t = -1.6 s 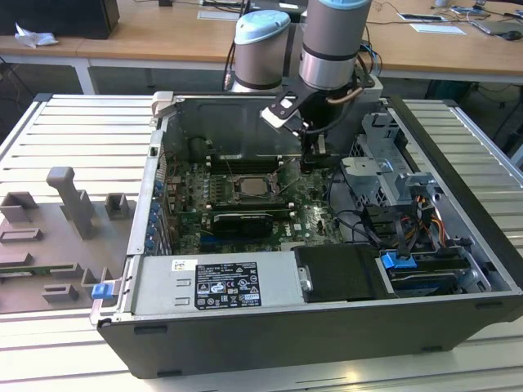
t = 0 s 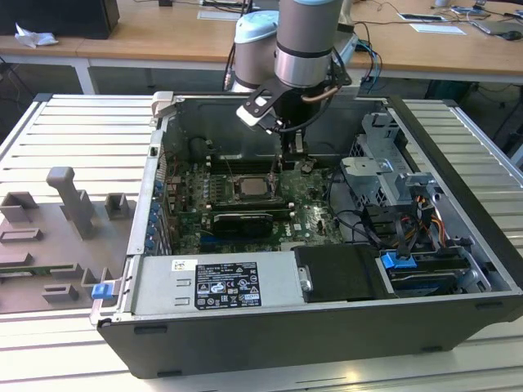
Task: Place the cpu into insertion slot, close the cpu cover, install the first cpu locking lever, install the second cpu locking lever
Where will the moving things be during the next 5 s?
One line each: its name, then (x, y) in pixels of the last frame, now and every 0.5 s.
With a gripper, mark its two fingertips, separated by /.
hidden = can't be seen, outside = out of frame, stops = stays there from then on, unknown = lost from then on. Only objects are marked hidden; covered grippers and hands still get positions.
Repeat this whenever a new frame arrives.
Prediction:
metal CPU socket cover: (275, 175) (266, 180) (258, 185) stops
gripper: (287, 170)/(287, 169) (280, 170)/(280, 170) (273, 173)/(273, 173) (268, 175)/(268, 175) (263, 176)/(263, 175) (260, 176)/(259, 175) (257, 176)/(257, 176) (256, 176)/(256, 175) (256, 173)/(256, 172) (256, 162)/(256, 162) (257, 152)/(257, 152)

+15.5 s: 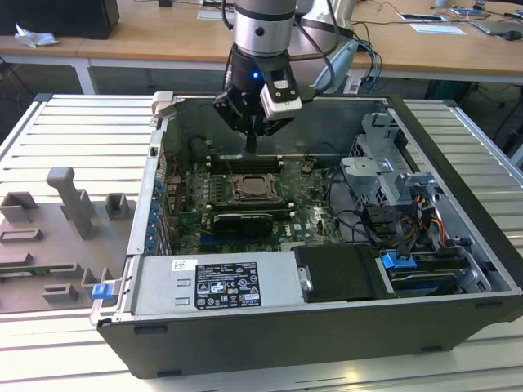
gripper: (251, 152)/(251, 152) (251, 152)/(251, 152) (251, 152)/(251, 152) (251, 153)/(250, 153) (251, 153)/(250, 153) (250, 153)/(250, 153) (247, 153)/(247, 153) (235, 153)/(235, 153) (235, 155)/(235, 155) (231, 158)/(231, 158) (230, 160)/(230, 160)

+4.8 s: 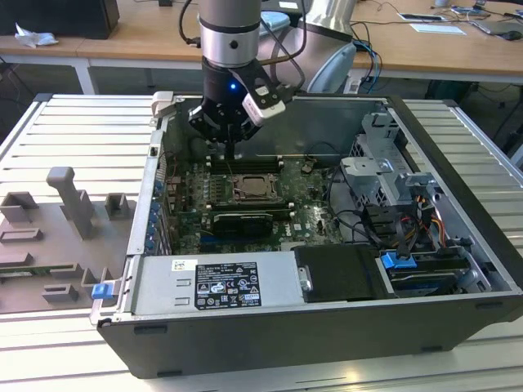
thin metal CPU locking lever: (229, 167) (229, 167) (229, 167) (229, 167) (229, 167) (229, 167) (229, 167) (230, 167) (231, 166) (234, 165) (250, 168)
gripper: (230, 159)/(230, 159) (230, 161)/(230, 161) (227, 162)/(227, 162) (224, 163)/(224, 163) (217, 161)/(217, 161) (216, 156)/(216, 156) (217, 156)/(216, 157) (220, 157)/(220, 157) (223, 157)/(223, 157) (228, 157)/(228, 157) (237, 157)/(236, 157)

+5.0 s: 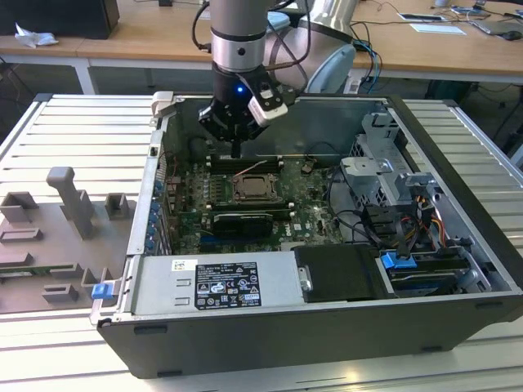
gripper: (237, 157)/(236, 157) (248, 158)/(248, 158) (251, 157)/(251, 157) (251, 161)/(251, 161) (251, 163)/(251, 163) (253, 164)/(253, 164) stops

